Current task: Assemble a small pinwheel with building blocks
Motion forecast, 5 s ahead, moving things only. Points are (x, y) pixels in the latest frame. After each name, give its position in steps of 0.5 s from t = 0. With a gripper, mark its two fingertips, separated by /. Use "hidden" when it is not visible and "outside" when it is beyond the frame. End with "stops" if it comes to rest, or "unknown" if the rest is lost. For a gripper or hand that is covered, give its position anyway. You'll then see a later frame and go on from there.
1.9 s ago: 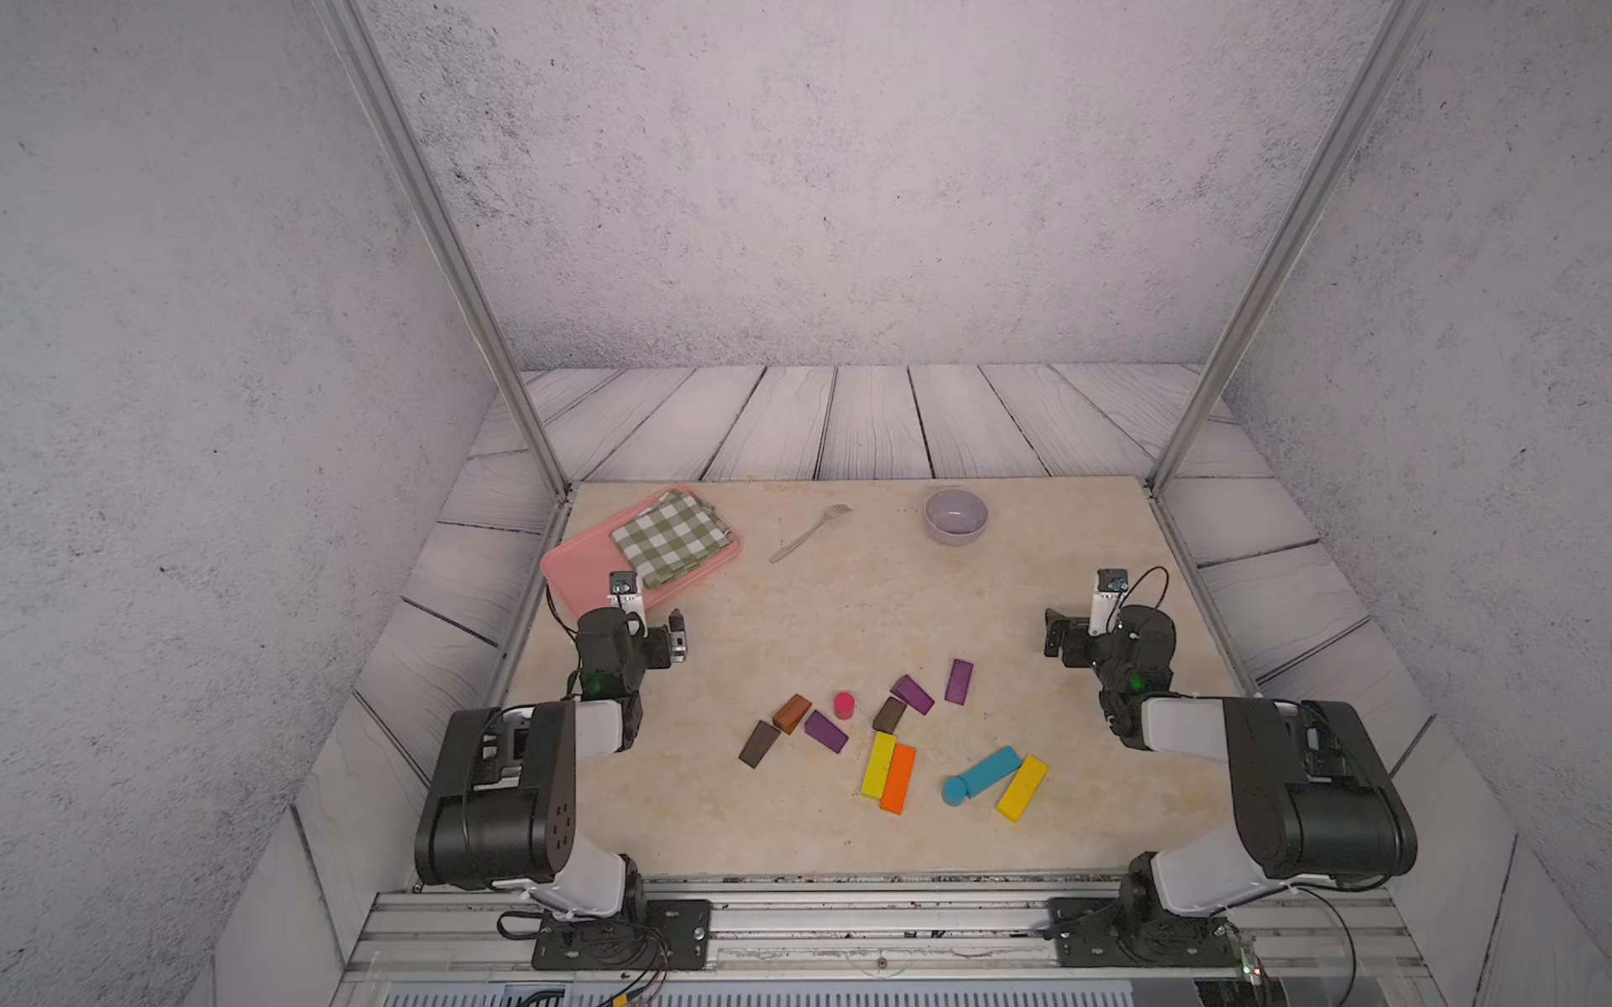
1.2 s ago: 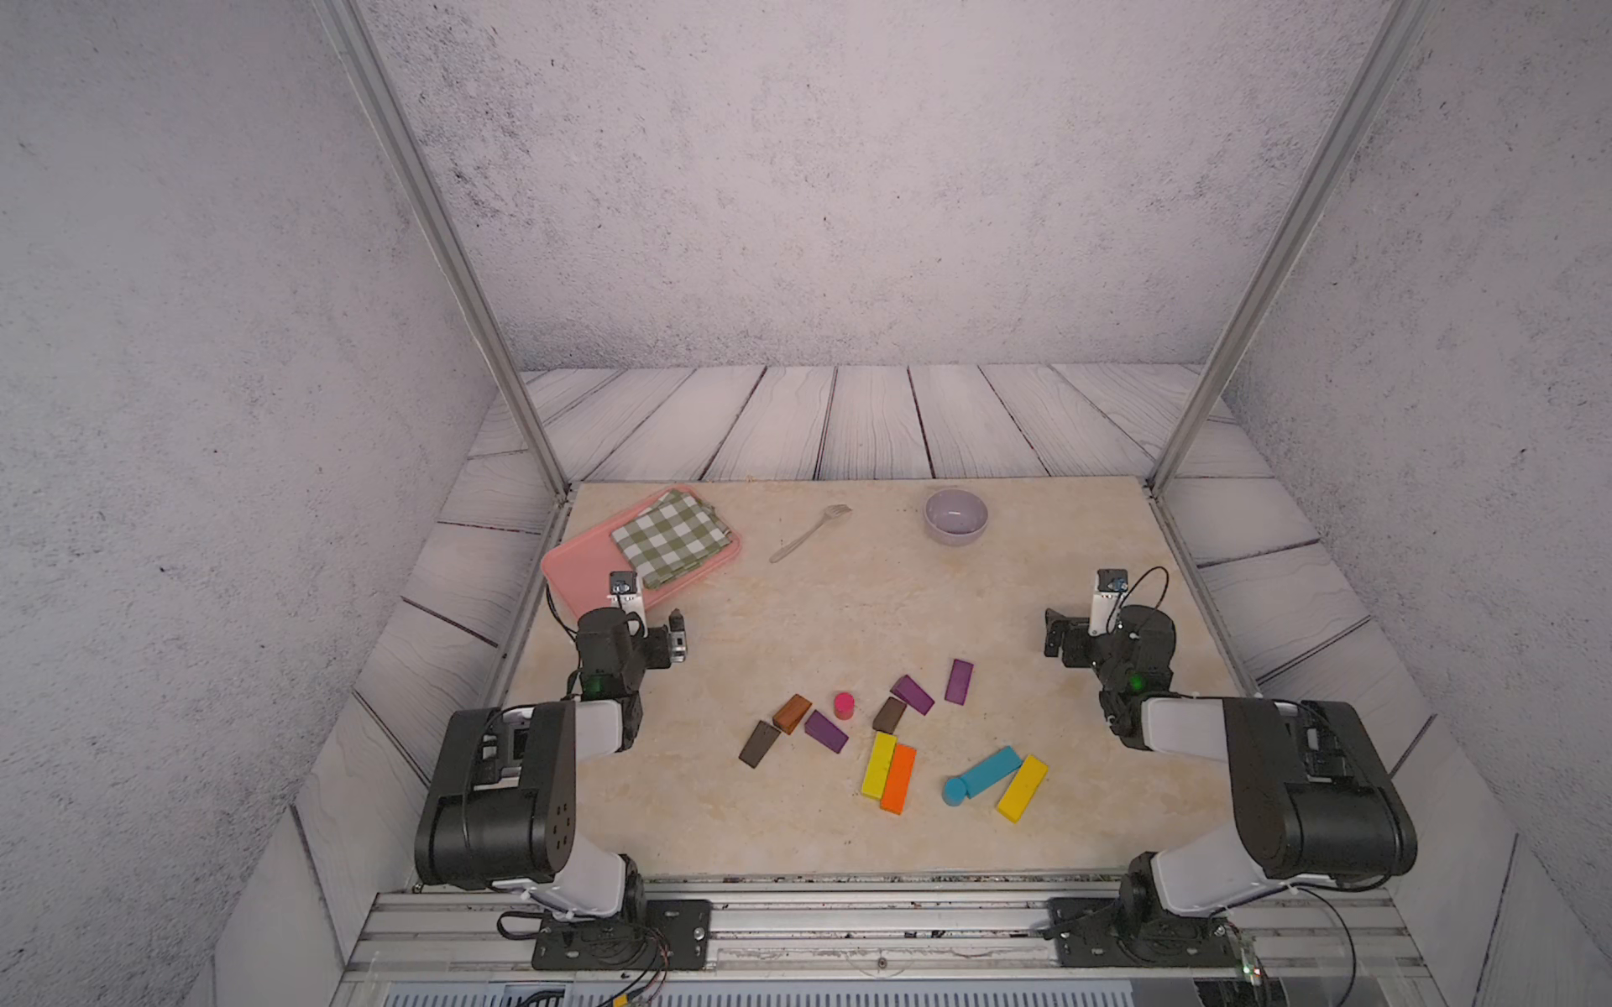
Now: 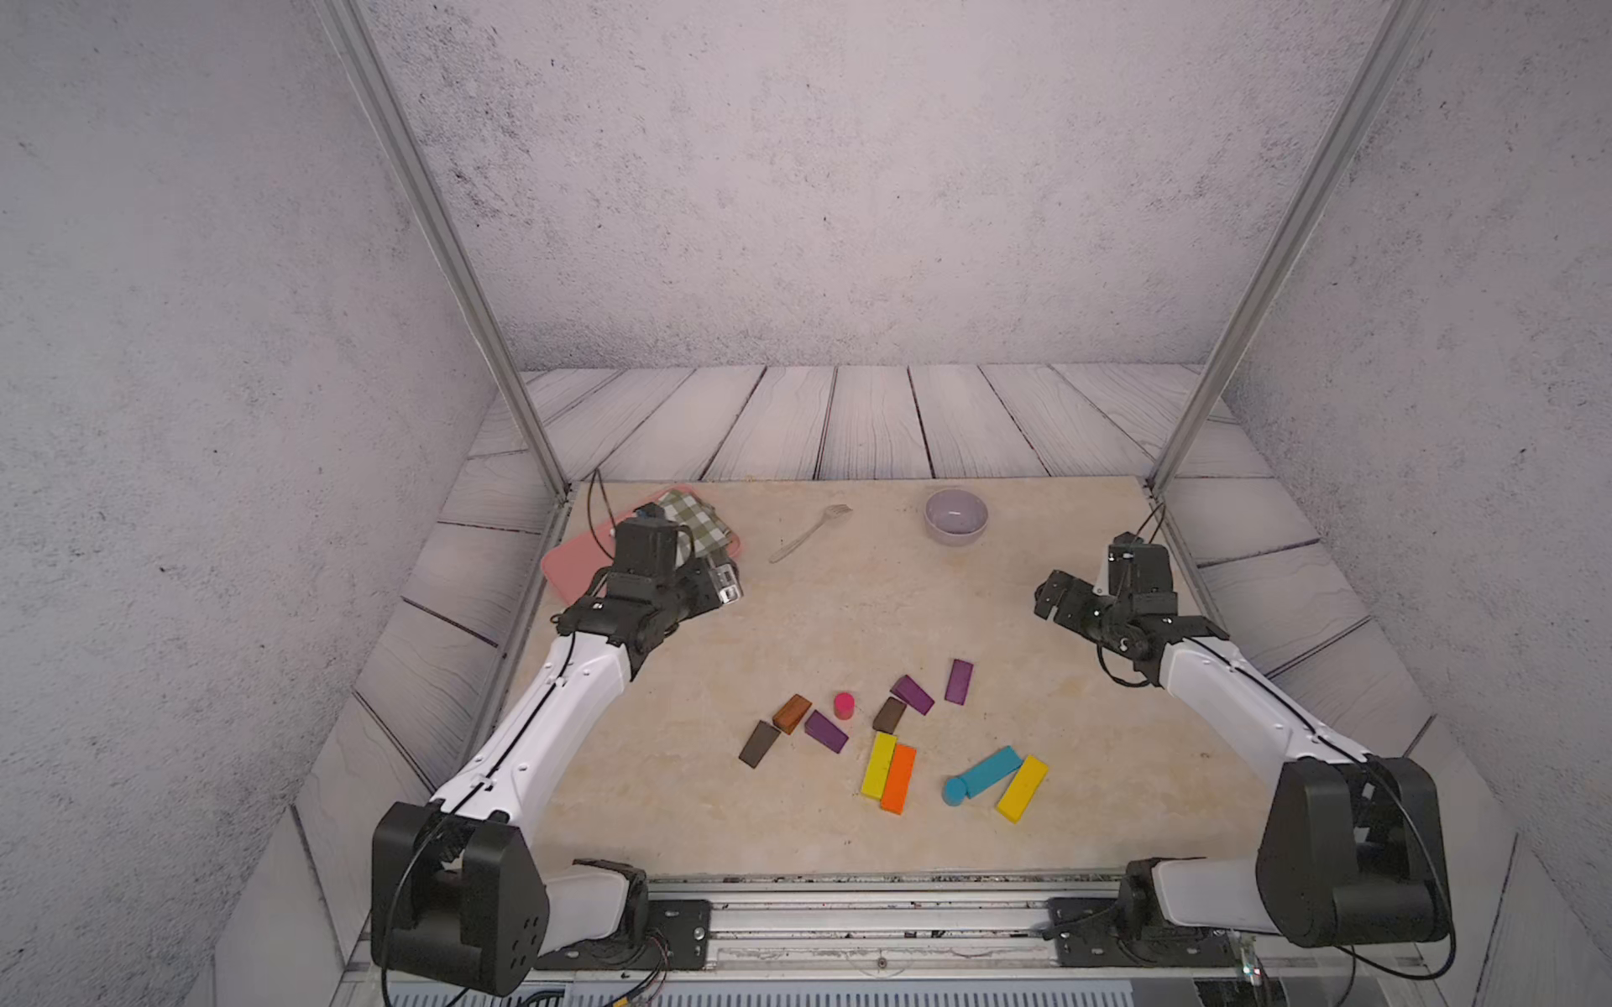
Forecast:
pink cylinder block: (844, 705) (844, 705) (844, 705) (844, 705) (844, 705) (844, 705) (822, 675) (794, 619) (795, 628) stops
robot's left gripper: (677, 592)/(735, 570) (790, 658)/(846, 663) (826, 690)/(865, 693) (835, 697)/(866, 698) (835, 701)/(863, 702) (835, 705)/(860, 706) (810, 658)/(831, 658) (787, 624)/(806, 623) (788, 630)/(808, 629) (779, 634)/(817, 632) (748, 595)/(809, 586)
robot's right gripper: (1037, 591)/(1093, 618) (1036, 618)/(1101, 636) (1041, 626)/(1108, 643) (1042, 627)/(1109, 644) (1042, 628)/(1108, 645) (1042, 629)/(1109, 646) (1043, 629)/(1110, 646) (1045, 629)/(1112, 646) (1045, 629)/(1112, 646) (980, 634)/(1037, 636) (913, 689)/(949, 672)

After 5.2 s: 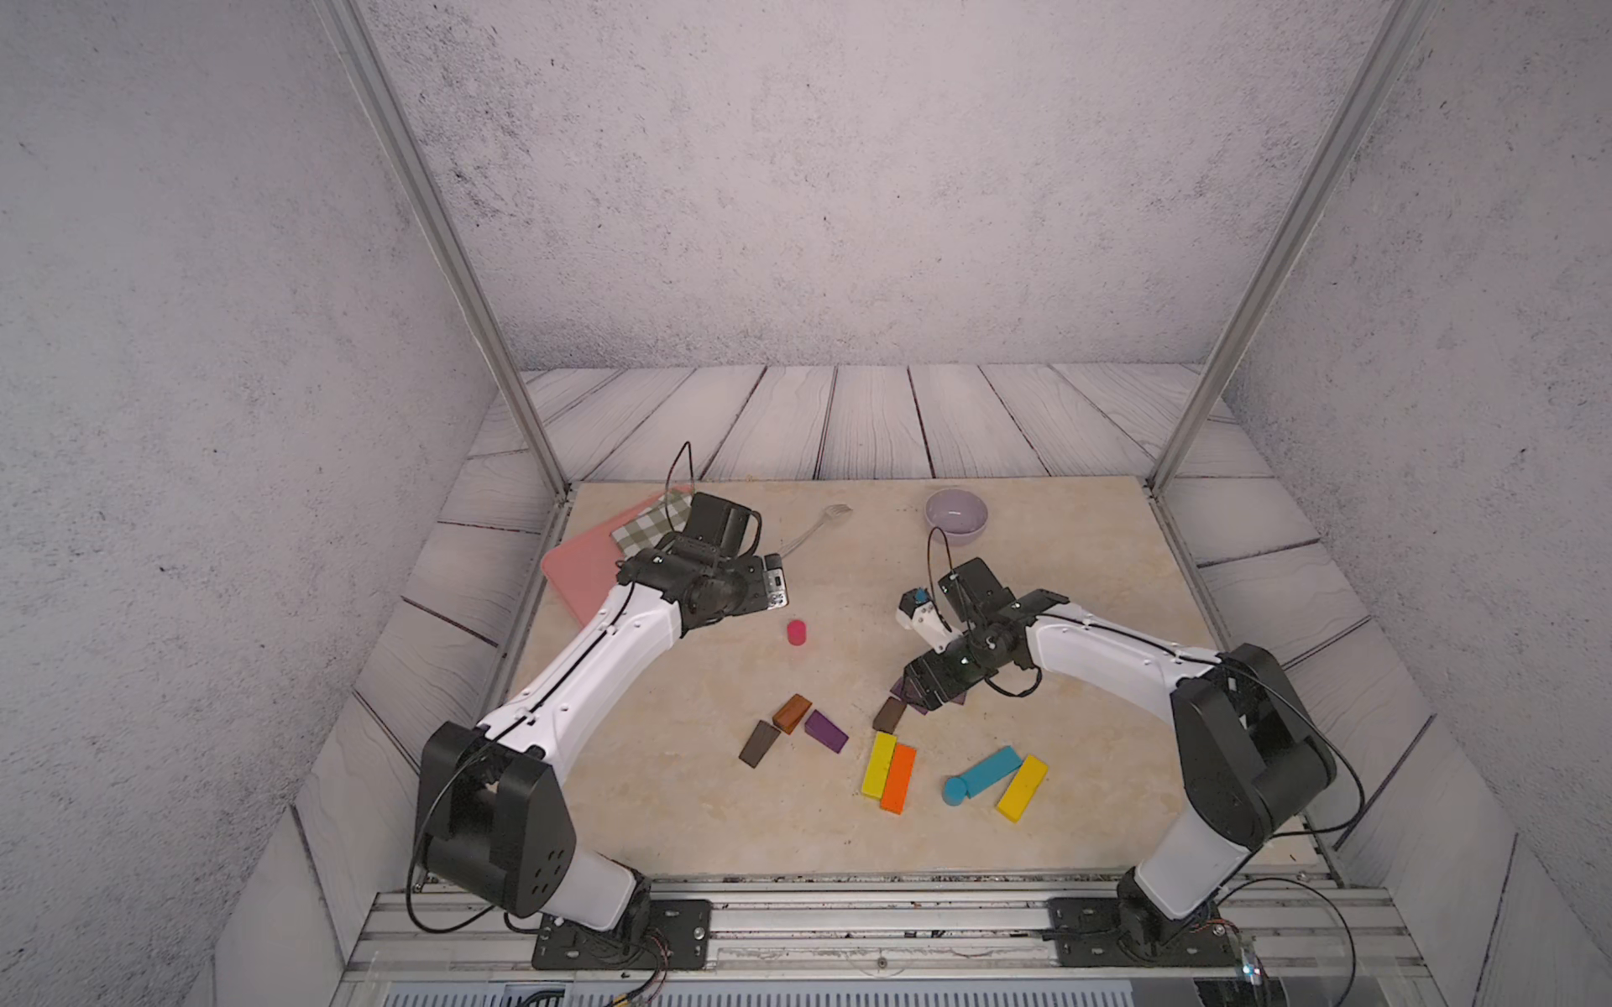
purple wedge block: (912, 692) (912, 692) (912, 695) (870, 664) (824, 635) (809, 629) (812, 629) (814, 627) hidden hidden hidden
robot's left gripper: (720, 599)/(782, 586) (713, 609)/(775, 597) (709, 608)/(771, 596) (700, 618)/(762, 603) (725, 632)/(772, 621) (774, 659)/(814, 655) (791, 637)/(813, 634) (801, 633)/(816, 631) (806, 624)/(814, 624) (796, 625)/(804, 625) (727, 624)/(736, 621)
robot's right gripper: (902, 698)/(935, 677) (895, 695)/(926, 674) (891, 702)/(914, 682) (864, 661)/(879, 655) (805, 620)/(816, 629) (803, 615)/(814, 625) (804, 619)/(814, 629) (804, 619)/(814, 628) (802, 608)/(809, 618) (795, 606)/(819, 631) (863, 598)/(904, 623)

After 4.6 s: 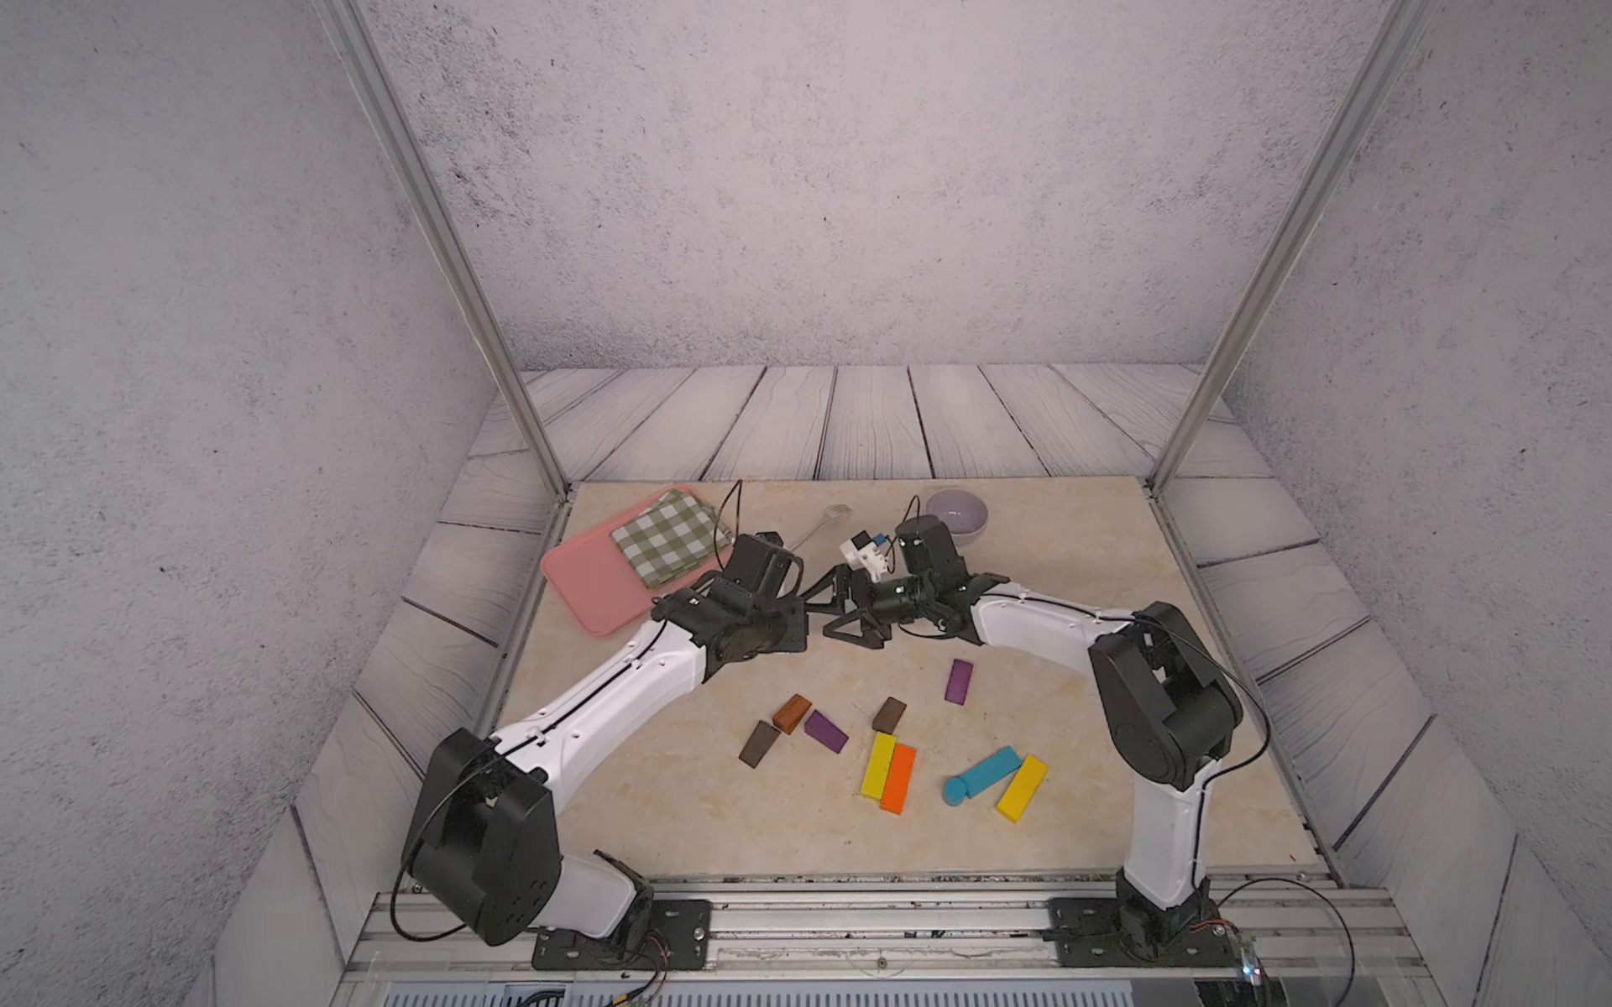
robot's left gripper: (788, 625)/(797, 625) (727, 616)/(735, 613) (759, 599)/(766, 596) (770, 611)/(776, 607) (775, 613)/(781, 609) (783, 607)/(789, 603) (779, 619)/(800, 607) (771, 613)/(799, 600) (728, 579)/(790, 560) (690, 644)/(751, 626) (666, 674)/(727, 649)
robot's right gripper: (796, 604)/(823, 632) (879, 603)/(923, 625) (909, 637)/(961, 646) (914, 644)/(966, 650) (920, 652)/(971, 655) (922, 658)/(973, 660) (923, 657)/(975, 659) (925, 657)/(977, 659) (945, 663)/(998, 665) (932, 667)/(982, 664) (829, 732)/(863, 693)

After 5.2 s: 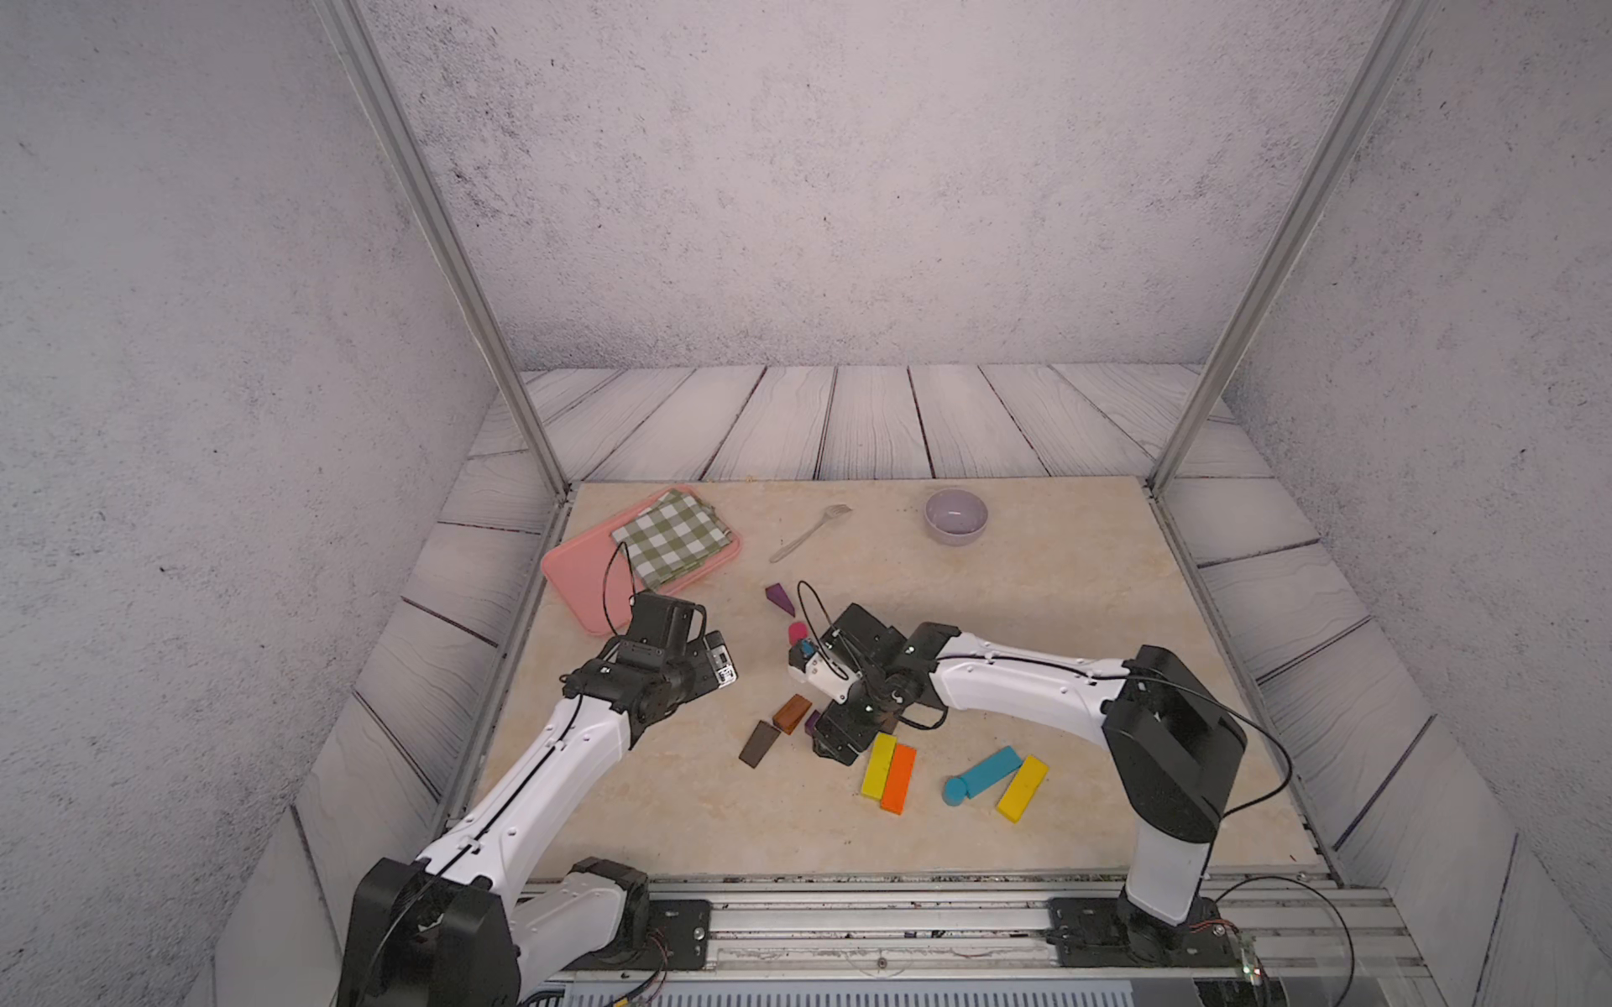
purple wedge block: (826, 730) (826, 730) (826, 732) (830, 679) (830, 626) (819, 616) (816, 617) (808, 609) (836, 612) (846, 634) (851, 647)
robot's left gripper: (665, 685)/(724, 658) (661, 690)/(719, 660) (666, 687)/(723, 657) (696, 653)/(742, 628) (772, 637)/(802, 627) (794, 642)/(825, 638) (813, 634)/(818, 634) (804, 633)/(808, 633) (822, 632)/(826, 634) (830, 646)/(831, 650) (839, 659)/(841, 663)
robot's right gripper: (817, 750)/(848, 708) (806, 749)/(832, 711) (809, 736)/(821, 720) (827, 646)/(841, 647) (820, 608)/(833, 617) (811, 599)/(823, 610) (807, 602)/(818, 612) (813, 602)/(842, 625) (879, 639)/(909, 605) (875, 665)/(878, 603) (865, 655)/(865, 615)

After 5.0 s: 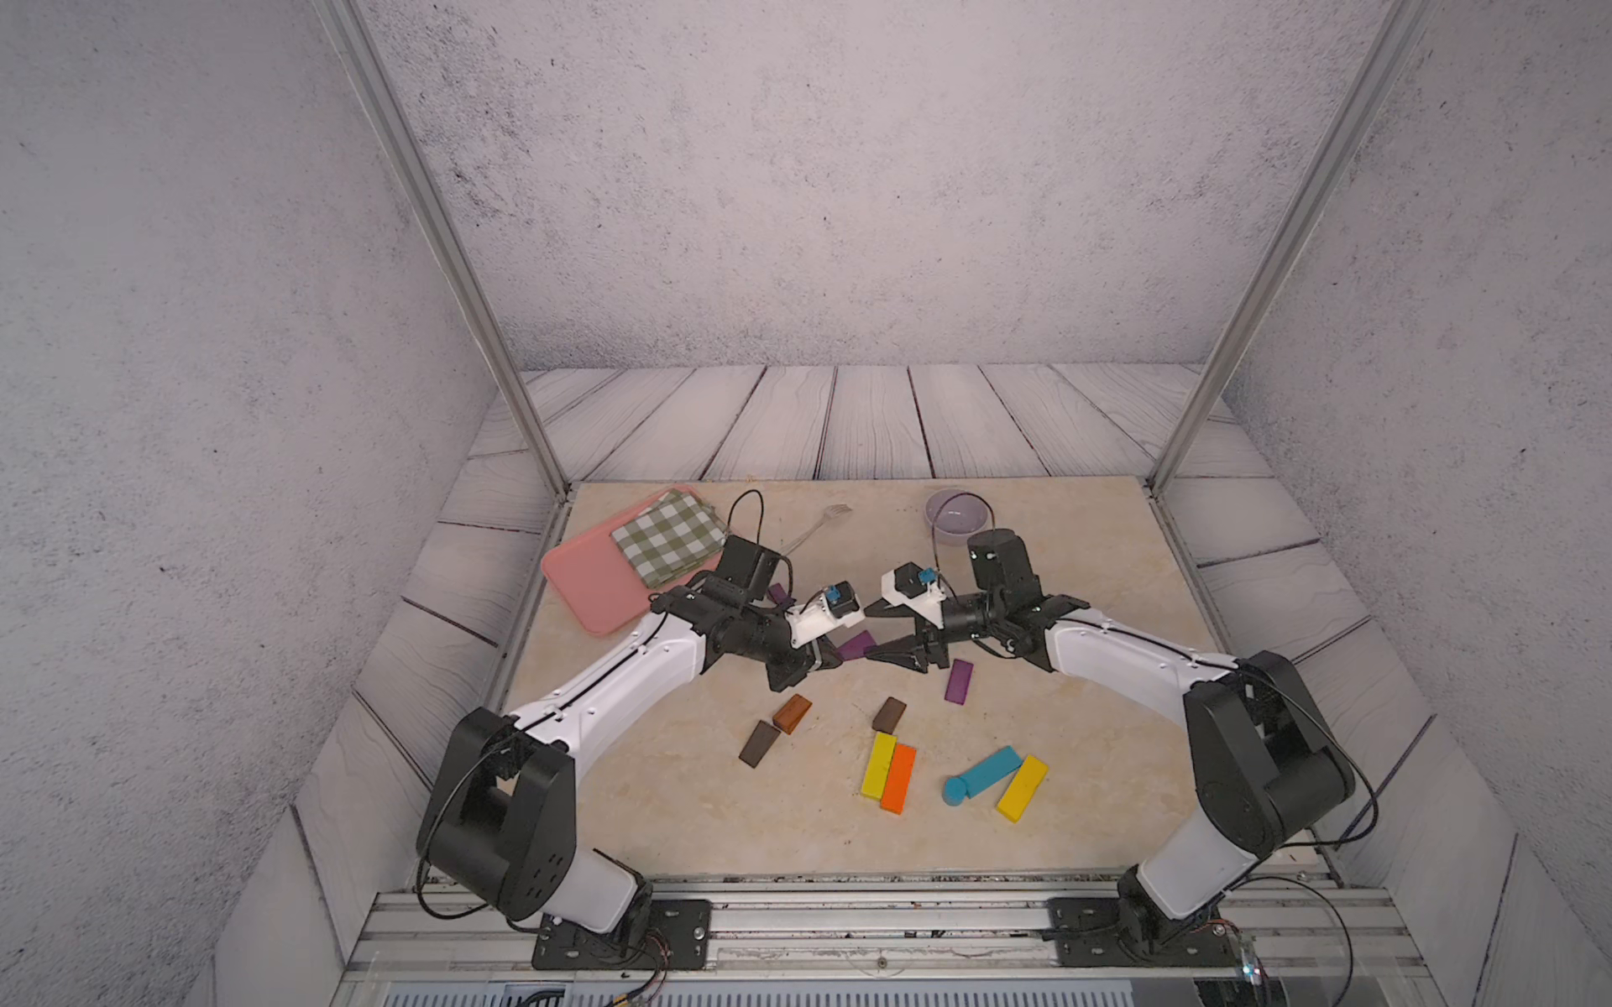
purple wedge block: (851, 647) (854, 644) (853, 624) (838, 597) (836, 624) stops
robot's left gripper: (839, 659)/(841, 663) (838, 660)/(839, 664) (782, 611)/(824, 652) (722, 599)/(781, 617) (722, 613)/(780, 631) (721, 615)/(779, 633) (722, 611)/(780, 630) (713, 611)/(773, 625) (688, 597)/(754, 602) stops
robot's right gripper: (865, 655)/(865, 615) (859, 653)/(857, 636) (859, 627)/(865, 613) (837, 597)/(848, 591) (831, 630)/(845, 626) (822, 638)/(837, 633) (820, 649)/(849, 637) (822, 654)/(874, 629) (847, 645)/(871, 598) (834, 658)/(848, 623) (832, 658)/(842, 632)

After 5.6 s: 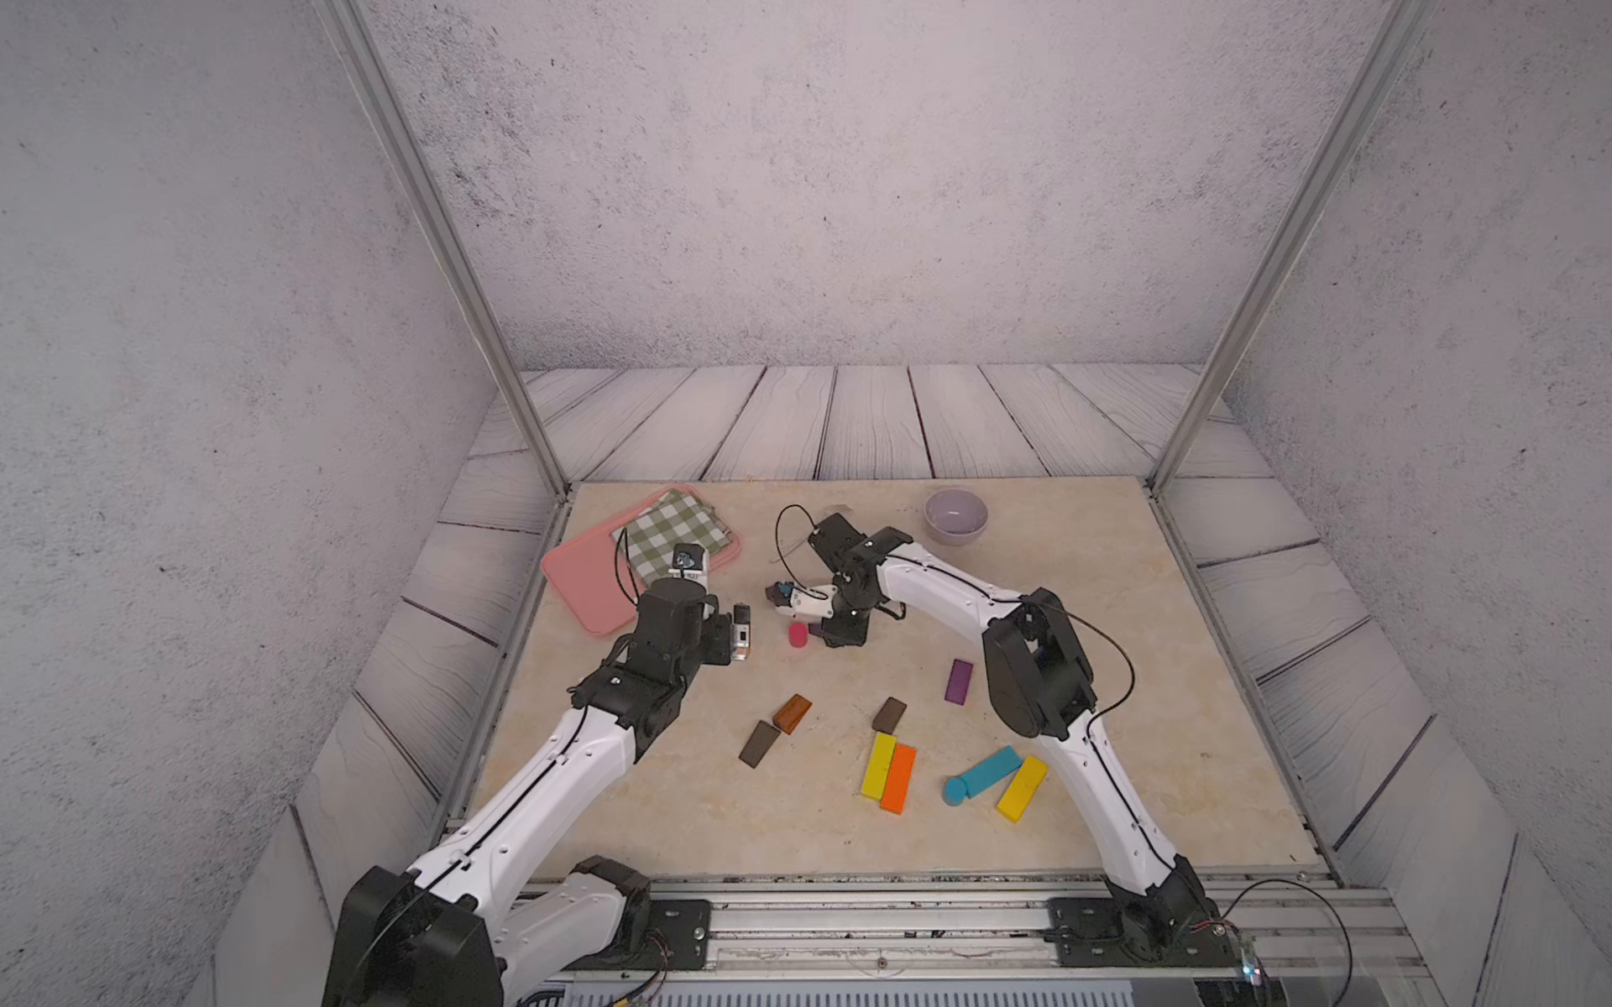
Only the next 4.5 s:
dark brown wedge block: (758, 743) (758, 743) (758, 743) (758, 743) (758, 743) hidden hidden hidden (777, 604) (781, 604)
robot's left gripper: (675, 605)/(741, 609) (673, 606)/(739, 609) (717, 657)/(779, 667) (743, 724)/(790, 739) (739, 732)/(778, 738) (749, 724)/(769, 726) (716, 631)/(733, 621) (747, 607)/(756, 594) (763, 601)/(771, 589) (769, 604)/(777, 592)
robot's right gripper: (830, 645)/(833, 625) (832, 643)/(834, 617) (861, 644)/(889, 595) (931, 614)/(985, 596) (927, 622)/(980, 605) (919, 629)/(971, 612) (842, 685)/(866, 645) (815, 678)/(831, 635) (788, 642)/(807, 615) (778, 624)/(786, 614)

